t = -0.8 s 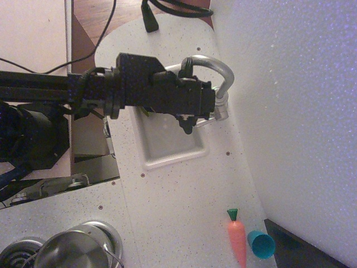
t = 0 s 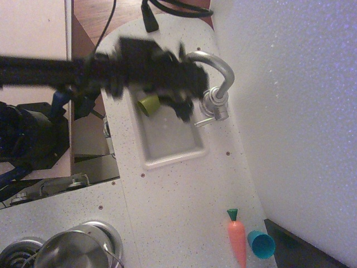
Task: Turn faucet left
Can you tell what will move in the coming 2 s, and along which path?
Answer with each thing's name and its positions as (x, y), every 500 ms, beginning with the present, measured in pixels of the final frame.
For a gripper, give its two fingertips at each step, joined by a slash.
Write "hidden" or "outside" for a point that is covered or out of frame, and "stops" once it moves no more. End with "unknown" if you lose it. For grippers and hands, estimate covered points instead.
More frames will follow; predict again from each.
silver curved faucet: (211, 82) (210, 82) (210, 82) (213, 79) (218, 76)
black robot gripper: (187, 121)/(182, 47) (178, 120)/(173, 49) (170, 118)/(164, 50) (176, 108)/(177, 44) (190, 99)/(199, 36)

